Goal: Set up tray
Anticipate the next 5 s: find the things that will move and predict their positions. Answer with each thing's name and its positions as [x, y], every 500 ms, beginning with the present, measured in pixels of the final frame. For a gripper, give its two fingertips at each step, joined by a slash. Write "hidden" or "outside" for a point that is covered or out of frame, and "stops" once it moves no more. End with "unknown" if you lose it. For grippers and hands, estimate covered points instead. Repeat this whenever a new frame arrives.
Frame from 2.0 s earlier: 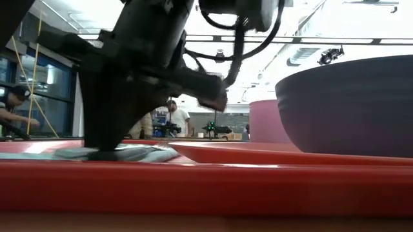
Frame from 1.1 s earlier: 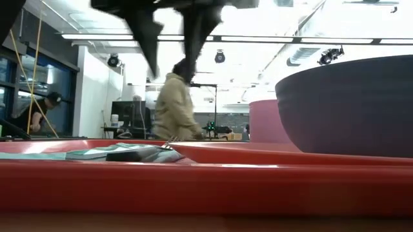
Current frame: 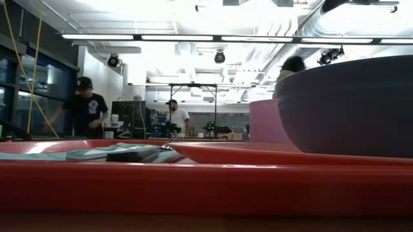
robot's left gripper: outside outside outside outside [82, 1]/outside stops
robot's right gripper: [325, 9]/[325, 9] [321, 49]/[321, 49] [318, 72]/[318, 72] [268, 44]/[268, 44] [223, 26]/[223, 26] [196, 71]/[196, 71] [187, 116]/[187, 116] [184, 129]/[184, 129] [187, 131]/[187, 131] [190, 132]/[190, 132] [185, 135]/[185, 135]

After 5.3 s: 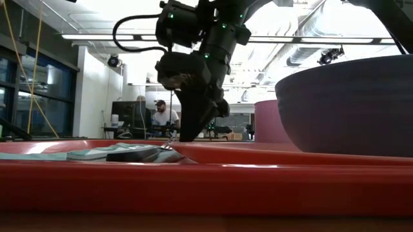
black-handled fork: [142, 152] [140, 152] [137, 152] [134, 153] stops
robot's left gripper: [79, 2]/outside [79, 2]/outside [79, 2]/outside [79, 2]/outside [78, 2]/outside [78, 2]/outside [78, 0]/outside [76, 0]/outside outside stops
robot's right gripper: [183, 144]/[183, 144] [182, 143]/[182, 143] [172, 142]/[172, 142] [158, 142]/[158, 142] [153, 115]/[153, 115] [158, 71]/[158, 71] [140, 66]/[140, 66] [110, 104]/[110, 104] [159, 57]/[159, 57] [252, 79]/[252, 79] [273, 102]/[286, 98]

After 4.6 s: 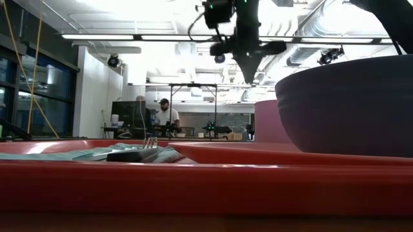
teal-handled spoon: hidden hidden hidden hidden hidden hidden hidden hidden [295, 57] [292, 38] [247, 18]
robot's right gripper: [251, 83]/[251, 83] [276, 110]/[292, 105] [291, 135]/[312, 133] [291, 146]/[313, 145] [288, 148]/[307, 148] [289, 153]/[303, 153] [297, 155]/[301, 155] [291, 142]/[294, 142] [289, 79]/[292, 79] [321, 18]/[325, 20] outside

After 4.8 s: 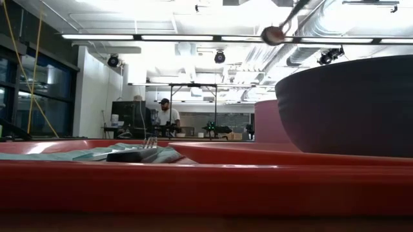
teal-handled spoon: [288, 18] [186, 19] [83, 19] [99, 50] [72, 74] [82, 99] [72, 117] [66, 128] [65, 128] [71, 142] [75, 151]
robot's right gripper: outside outside outside/[64, 7] [85, 41]/[91, 46] [33, 59]/[40, 66] [68, 93]/[75, 98] [49, 117]/[57, 122] [48, 128]/[56, 134] [45, 125]/[61, 136] [39, 118]/[56, 130] [23, 78]/[35, 89]

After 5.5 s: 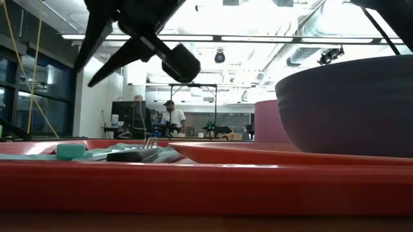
robot's left gripper: outside outside outside [61, 13]/[54, 3] [47, 67]/[49, 56] [51, 103]/[63, 90] [59, 141]/[67, 133] [79, 126]/[75, 121] [77, 126]/[63, 126] [82, 130]/[68, 127] [85, 139]/[70, 138]
robot's right gripper: [76, 72]/[86, 79] [50, 41]/[58, 52] outside/[106, 7] [255, 24]/[263, 25] [305, 17]/[310, 16] [310, 23]/[314, 22] [310, 30]/[314, 29] stops

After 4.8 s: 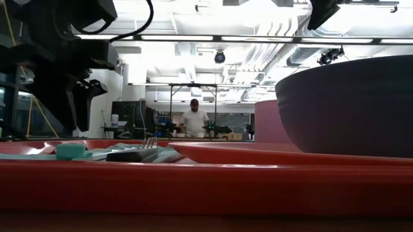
teal-handled spoon: [75, 151] [75, 151] [75, 151] [62, 143] [50, 136] [58, 147] [90, 139] [90, 138] [69, 142] [75, 146] [81, 148]
robot's left gripper: [85, 131]/[71, 129] [83, 141]/[68, 140] [83, 142]/[68, 142] [82, 150]/[66, 150] [76, 149]/[75, 149] [83, 139]/[83, 139] [87, 110]/[87, 110] [80, 113]/[80, 113] [103, 116]/[103, 116] [118, 127]/[118, 127] [120, 128]/[120, 128]

